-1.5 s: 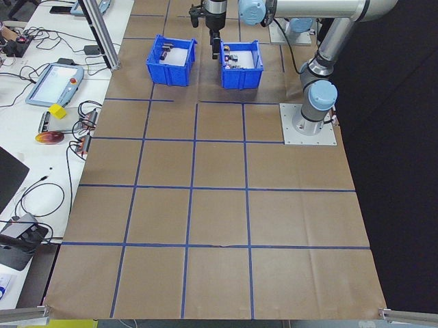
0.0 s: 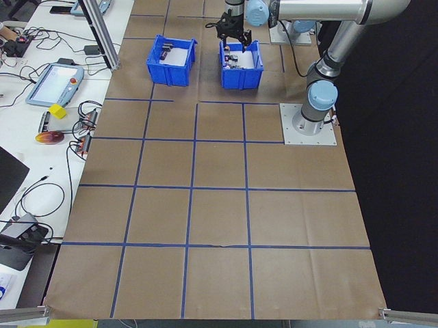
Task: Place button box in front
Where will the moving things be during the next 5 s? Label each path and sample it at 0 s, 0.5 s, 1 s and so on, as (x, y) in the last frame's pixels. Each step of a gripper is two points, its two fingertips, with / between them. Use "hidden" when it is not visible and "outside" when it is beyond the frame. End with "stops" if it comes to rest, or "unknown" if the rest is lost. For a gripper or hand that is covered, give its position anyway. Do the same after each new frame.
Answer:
blue bin with many buttons: (241, 65) (241, 65) (241, 65) (241, 65) (242, 65) (239, 62) (235, 58) (220, 61) (202, 64) (183, 63) (177, 64)
blue bin with few buttons: (171, 61) (171, 61) (171, 61) (171, 61) (171, 61) (166, 51) (160, 39) (165, 22) (174, 6) (188, 2) (196, 3)
left gripper: outside (179, 20)/(198, 22) (180, 34)/(199, 36) (181, 45)/(197, 46) (183, 53)/(195, 54) (180, 44)/(189, 45) (176, 30)/(181, 31) outside outside outside outside
right gripper: (224, 48)/(244, 52) (242, 48)/(261, 49) (246, 54)/(265, 54) (251, 58)/(263, 58) (255, 61)/(261, 61) (253, 58)/(257, 59) (250, 55)/(254, 55) (236, 58)/(240, 58) (220, 61)/(224, 62) (200, 61)/(204, 61) (194, 61)/(198, 61)

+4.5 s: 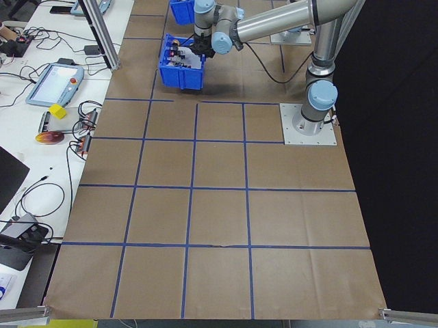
blue bin with many buttons: (183, 63) (177, 64) (172, 66) stops
blue bin with few buttons: (188, 2) (195, 3) (203, 3) (209, 5) (213, 8) (216, 11) (220, 21) (223, 31) (226, 40) (223, 50) (221, 56)
left gripper: outside outside outside outside outside outside outside outside (241, 29)/(245, 29) (238, 40)/(242, 41) (235, 47)/(241, 48)
right gripper: (201, 61)/(205, 61) (194, 61)/(199, 61) (188, 61)/(193, 61) (187, 56)/(193, 58) (192, 44)/(200, 50) (198, 33)/(206, 42) (204, 37)/(210, 45) (210, 42)/(213, 49) (216, 46)/(216, 52) stops

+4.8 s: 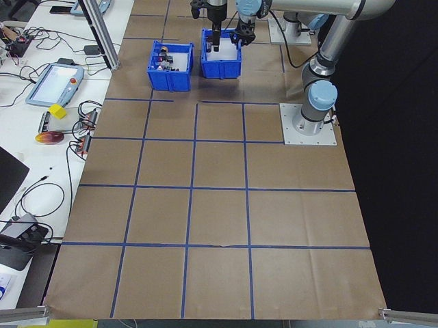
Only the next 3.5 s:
left gripper: (237, 46)/(241, 47) (234, 48)/(241, 50) (231, 41)/(243, 44) (229, 27)/(246, 32) outside outside outside outside

